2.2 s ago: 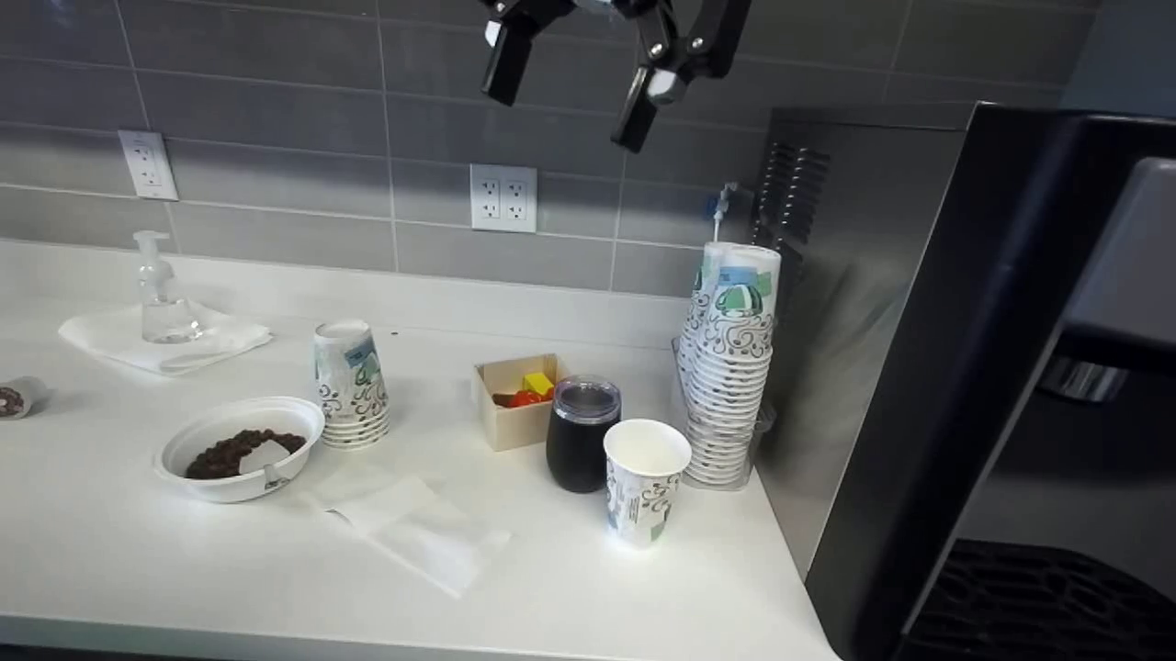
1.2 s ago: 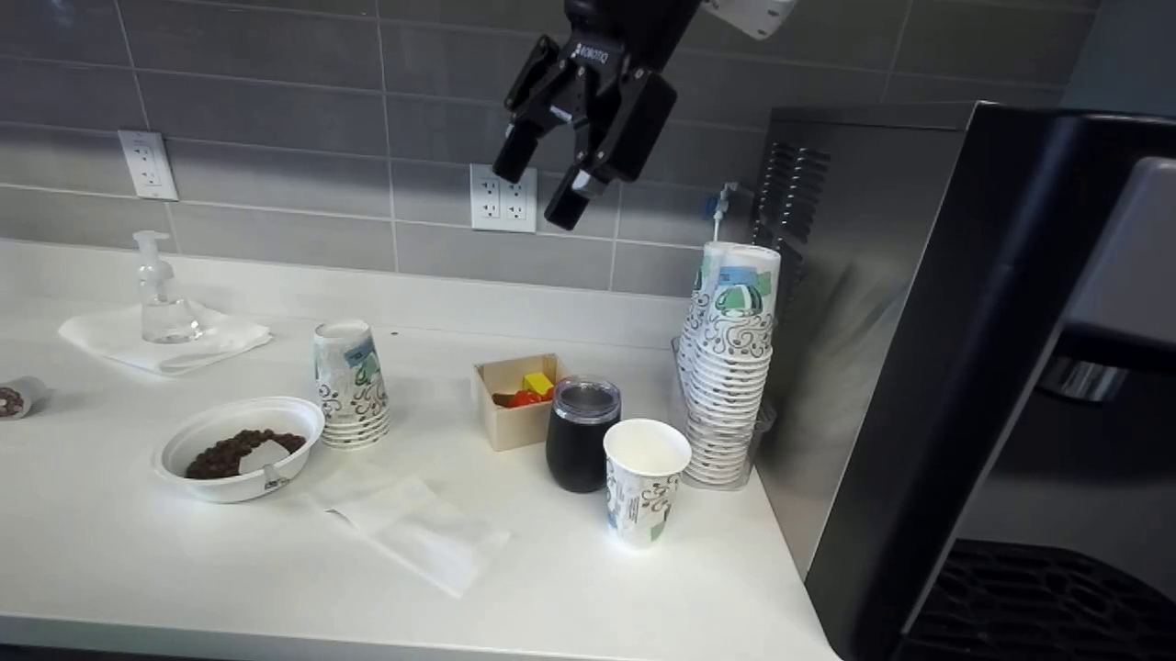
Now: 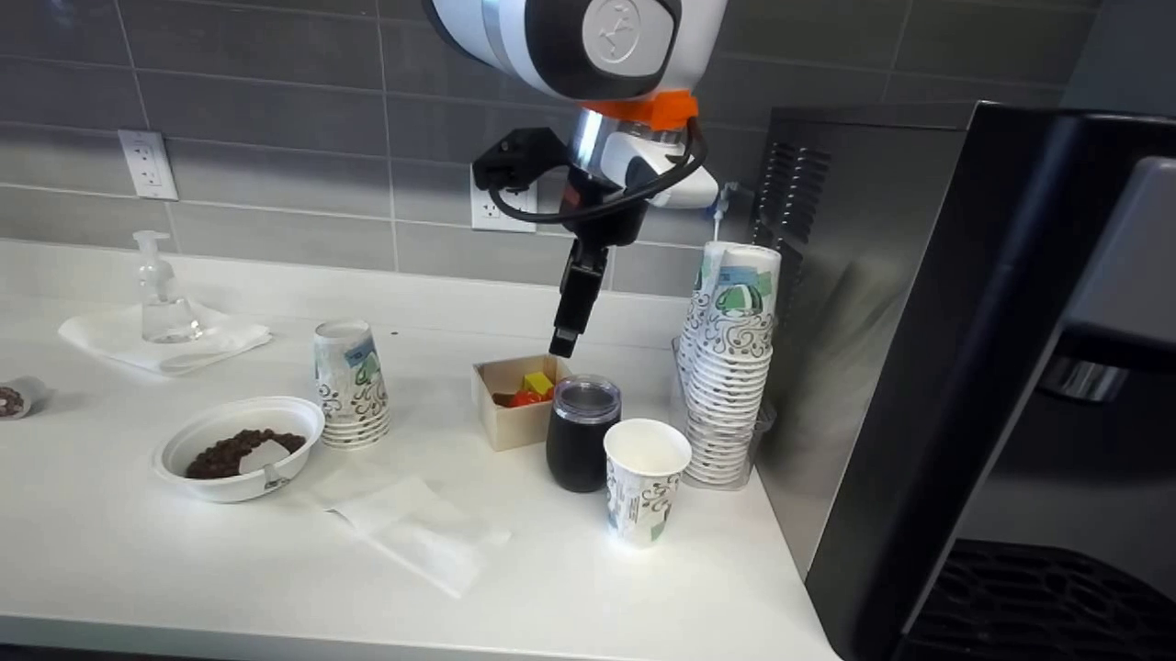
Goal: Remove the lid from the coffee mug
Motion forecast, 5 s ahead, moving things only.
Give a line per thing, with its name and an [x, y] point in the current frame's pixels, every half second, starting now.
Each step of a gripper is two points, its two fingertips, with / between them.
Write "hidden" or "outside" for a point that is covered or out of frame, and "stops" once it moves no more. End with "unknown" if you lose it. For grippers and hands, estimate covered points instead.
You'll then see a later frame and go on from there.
gripper: [562, 357]/[571, 315] [564, 376]/[579, 339] [564, 397]/[587, 361] [568, 406]/[593, 371] [576, 409]/[600, 375] [585, 413]/[607, 380] [582, 420]/[605, 389] [595, 410]/[617, 379] [589, 408]/[612, 378] [584, 414]/[606, 384] [579, 419]/[602, 388]

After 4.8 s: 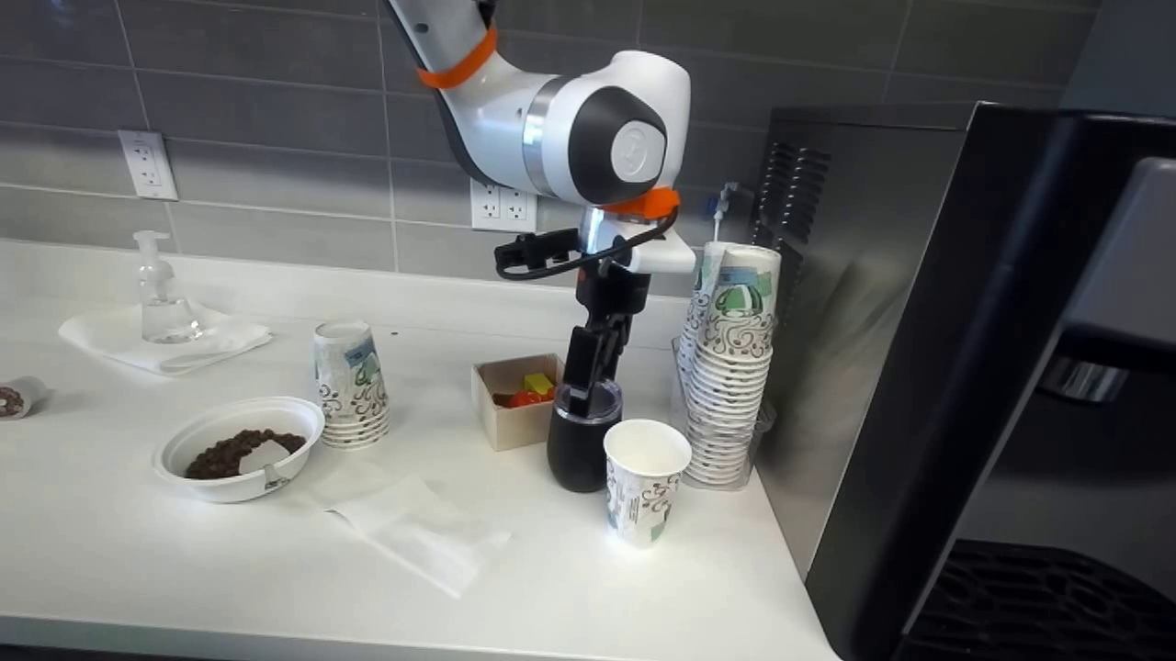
clear plastic lid: [588, 397] [588, 397] [588, 397] [588, 397] [587, 399] [587, 400] [587, 399] [593, 379] [565, 348] [509, 354] [477, 388]
gripper: [581, 417]/[605, 387] [575, 419]/[598, 389] [573, 420]/[597, 390] [571, 417]/[600, 384] [563, 419]/[596, 384] [562, 423]/[596, 386] [564, 422]/[596, 387] [571, 405]/[603, 370] [550, 368]/[580, 333] [476, 362]/[511, 328] [449, 409]/[491, 373]

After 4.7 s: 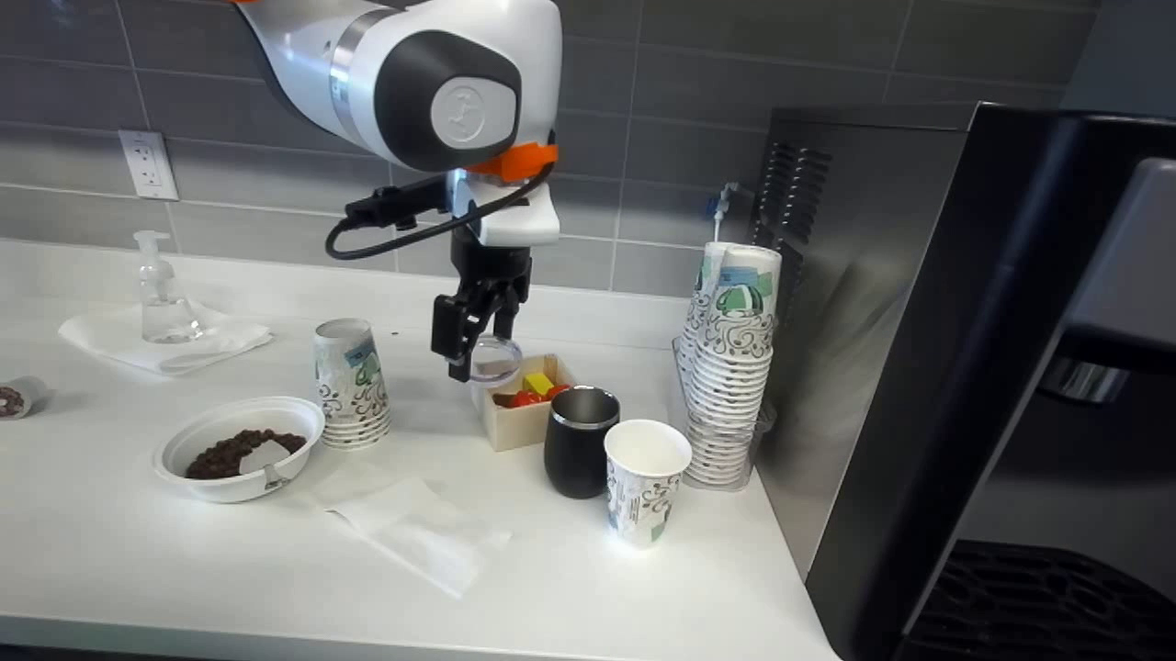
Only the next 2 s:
clear plastic lid: [489, 362] [475, 398] [487, 424] [510, 444] [515, 463]
gripper: [462, 379]/[500, 344] [446, 418]/[489, 382] [458, 445]/[499, 409] [484, 466]/[523, 432] [495, 470]/[535, 435]

